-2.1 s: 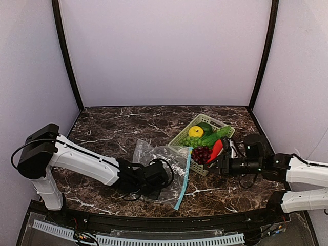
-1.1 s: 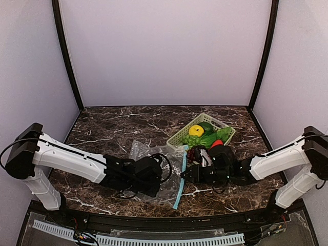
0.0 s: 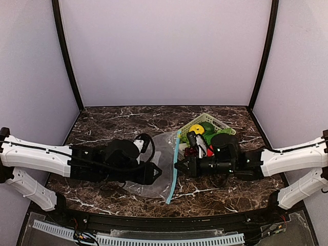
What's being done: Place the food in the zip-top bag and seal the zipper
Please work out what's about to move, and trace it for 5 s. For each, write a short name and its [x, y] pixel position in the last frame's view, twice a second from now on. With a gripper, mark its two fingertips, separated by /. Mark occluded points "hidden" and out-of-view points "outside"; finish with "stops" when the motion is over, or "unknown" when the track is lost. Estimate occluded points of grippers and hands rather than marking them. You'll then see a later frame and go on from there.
clear zip-top bag: [153, 167] [169, 148] [174, 154] [174, 158] [174, 160] [173, 162] [174, 162] [174, 163] [173, 164] stops
left gripper: [162, 171]/[162, 173] [178, 149]/[178, 151] [175, 141]/[175, 143] [168, 136]/[168, 138] [170, 137]/[170, 138] [172, 137]/[172, 139] [173, 138]/[173, 139] [172, 140]/[172, 141] [172, 141]/[172, 142] [171, 141]/[171, 142] [168, 141]/[168, 143]
right gripper: [174, 165]/[174, 167] [177, 146]/[177, 148] [178, 153]/[178, 155] [177, 158]/[177, 159] [176, 158]/[176, 160] [176, 159]/[176, 160] [175, 160]/[175, 161] [174, 157]/[174, 159] [173, 147]/[173, 149] stops

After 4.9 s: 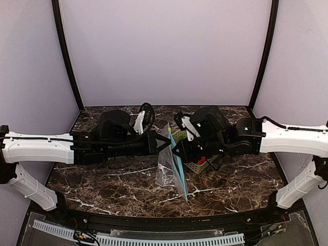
clear zip-top bag: [171, 163] [171, 163] [170, 161] [170, 161] [169, 161] [166, 161] [162, 160] [159, 157] [155, 156] [145, 152] [138, 152]
left gripper: [171, 140]/[171, 142] [169, 146]/[169, 148] [180, 156]/[180, 158] [184, 161]/[184, 164] [182, 161]/[182, 163] [175, 162]/[175, 164] [166, 158]/[166, 159] [155, 148]/[155, 149] [147, 144]/[147, 145] [137, 145]/[137, 146] [132, 148]/[132, 149]
right gripper: [172, 150]/[172, 151] [176, 148]/[176, 150] [176, 147]/[176, 148] [176, 147]/[176, 148] [177, 146]/[177, 148] [176, 148]/[176, 150] [177, 149]/[177, 151] [182, 153]/[182, 154] [183, 154]/[183, 156] [196, 142]/[195, 147] [204, 133]/[203, 141]

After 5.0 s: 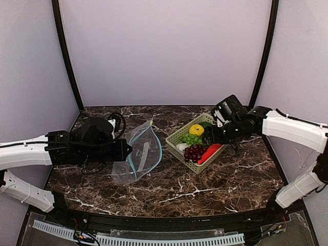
clear zip-top bag: [137, 152] [137, 156] [137, 157] [136, 158] [136, 158] [135, 157] [142, 158] [142, 161] [146, 160] [148, 160] [145, 158]
yellow round fruit: [196, 131] [196, 131] [196, 131] [196, 131] [197, 129] [200, 111] [177, 142] [161, 158] [154, 167] [144, 171] [138, 172]
left gripper: [132, 149]/[132, 150] [134, 152]/[134, 153] [135, 152]/[135, 154] [134, 153]/[134, 154] [134, 153]/[134, 155] [133, 152]/[133, 154] [139, 153]/[139, 154] [142, 152]/[142, 154] [148, 152]/[148, 153] [148, 151]/[148, 152] [141, 151]/[141, 153]
right gripper: [204, 133]/[202, 140] [198, 122]/[203, 129] [191, 126]/[200, 132] [191, 128]/[201, 132] [191, 127]/[202, 130] [198, 105]/[196, 110] [180, 136]/[176, 142] [161, 152]/[156, 159] [150, 161]/[154, 172] [147, 162]/[158, 174] [164, 147]/[174, 158]

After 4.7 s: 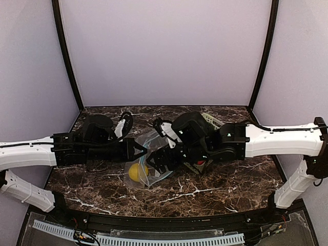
clear zip-top bag: [149, 160] [143, 156] [140, 157] [137, 159] [135, 160] [133, 159] [133, 159] [137, 158] [143, 158] [146, 159] [146, 159]
carrot with green leaves: [214, 146] [214, 146] [214, 146] [214, 146] [214, 146] [214, 146] [217, 137] [221, 123] [211, 117] [183, 112] [159, 121]
left gripper: [147, 150]/[147, 152] [136, 152]/[136, 153] [134, 153]/[134, 155] [130, 156]/[130, 157] [127, 157]/[127, 159] [125, 157]/[125, 158] [126, 157]/[126, 159] [132, 155]/[132, 157] [141, 152]/[141, 154] [145, 151]/[145, 153] [145, 151]/[145, 153]
right gripper: [147, 160]/[160, 173] [179, 134]/[187, 145] [201, 132]/[208, 140] [208, 130]/[216, 136] [215, 129]/[223, 133] [218, 133]/[222, 135] [222, 121]/[223, 123] [227, 105]/[227, 108] [220, 97]/[220, 101] [195, 88]/[195, 94] [169, 98]/[169, 104]

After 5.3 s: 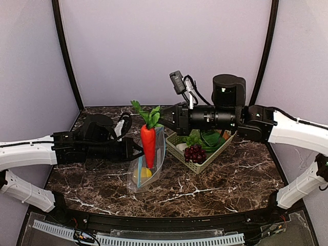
clear zip-top bag: [146, 159] [149, 159] [148, 161] [149, 161] [149, 161] [149, 163] [153, 165] [147, 163] [142, 162] stops
yellow round fruit: [142, 176] [148, 176] [146, 170] [147, 170] [146, 170] [142, 171] [144, 176] [138, 173] [131, 170] stops
carrot with green leaves: [148, 135] [152, 161] [151, 164] [153, 162] [154, 161] [154, 163] [158, 163] [152, 162] [146, 162] [144, 162] [143, 162]
left gripper: [145, 151]/[145, 153] [141, 149]/[141, 150] [145, 150]/[145, 151] [146, 150]/[146, 151] [146, 149]/[146, 151] [147, 147]/[147, 149] [147, 145]/[147, 146] [144, 146]/[144, 148] [142, 148]/[142, 149] [141, 149]/[141, 151] [140, 151]/[140, 152]
right gripper: [157, 115]/[157, 120] [158, 143]/[158, 148] [152, 147]/[154, 152] [148, 139]/[153, 151] [154, 143]/[158, 149] [147, 150]/[151, 158] [149, 142]/[154, 149] [174, 133]/[178, 140] [202, 124]/[204, 132] [206, 127]/[215, 136] [204, 133]/[222, 143]

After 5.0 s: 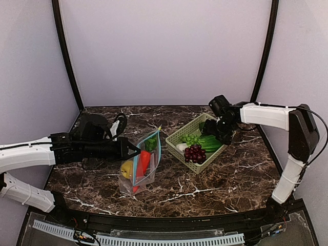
pale green basket: [200, 142] [200, 142] [199, 142] [199, 142] [200, 141] [196, 142] [191, 144] stops
dark green avocado: [207, 128] [205, 128] [203, 127] [202, 127] [202, 127] [197, 127] [190, 128] [187, 129] stops
green and white bok choy: [201, 143] [200, 143] [199, 143] [200, 142] [202, 140] [198, 141] [194, 143] [192, 144] stops
green grape bunch: [191, 139] [190, 139] [189, 139] [190, 138] [191, 137] [187, 140] [183, 143] stops
left gripper: [140, 151]/[140, 152] [138, 150]/[138, 152] [136, 150]/[136, 152] [134, 150]/[134, 152] stops
right gripper: [204, 133]/[222, 143] [205, 133]/[220, 142] [206, 133]/[218, 142] [207, 131]/[219, 138] [208, 128]/[221, 134] [204, 128]/[217, 134] [199, 129]/[212, 135] [196, 128]/[211, 135] [197, 126]/[213, 135] [195, 128]/[212, 139] [190, 136]/[207, 148]

